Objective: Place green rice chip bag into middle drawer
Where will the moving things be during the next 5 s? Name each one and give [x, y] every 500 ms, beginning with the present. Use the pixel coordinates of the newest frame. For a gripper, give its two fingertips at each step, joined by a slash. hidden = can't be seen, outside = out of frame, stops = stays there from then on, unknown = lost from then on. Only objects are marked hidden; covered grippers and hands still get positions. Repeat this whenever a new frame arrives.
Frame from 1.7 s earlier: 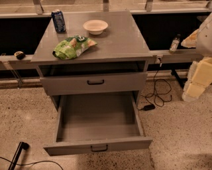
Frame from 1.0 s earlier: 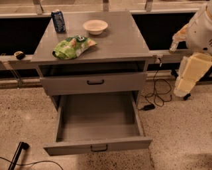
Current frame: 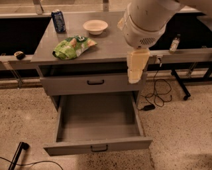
green rice chip bag: [74, 47] [74, 47] [74, 47] [74, 47] [74, 47] [74, 47] [74, 47] [74, 47] [70, 47] [70, 45] [73, 47]
robot gripper: [118, 26]/[133, 81] [92, 27]/[119, 76] [77, 31]/[113, 71] [69, 35]/[111, 68] [66, 31]/[108, 63] [62, 27]/[102, 56] [57, 25]/[93, 54] [52, 28]/[82, 53] [55, 41]/[74, 55] [57, 40]/[72, 52] [61, 40]/[74, 52]

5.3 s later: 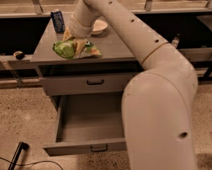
green rice chip bag: [76, 49] [82, 60] [84, 68] [85, 74] [85, 76] [87, 77] [88, 77] [90, 78] stops
robot gripper: [64, 41]/[77, 54] [70, 52]/[82, 66] [72, 61]/[84, 75] [73, 67]/[84, 82] [73, 70]/[83, 85] [76, 73]/[86, 89] [78, 74]/[88, 91] [79, 75]/[89, 92] [79, 76]/[89, 92] [79, 76]/[88, 93] [79, 77]/[88, 94]

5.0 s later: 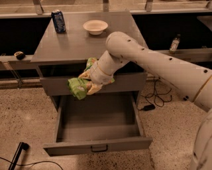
green rice chip bag: [90, 79] [91, 82] [93, 92] [94, 105] [94, 116] [95, 115] [97, 116] [94, 119] [90, 127] [88, 133] [87, 132]
robot gripper: [79, 77]/[88, 94] [80, 79]/[88, 95] [83, 82]/[88, 96] [86, 94]/[89, 108] [87, 104]/[88, 118] [90, 105]/[90, 118] [93, 106]/[92, 119] [89, 106]/[89, 122] [87, 103]/[89, 127] [86, 100]/[90, 131] [88, 100]/[92, 131]

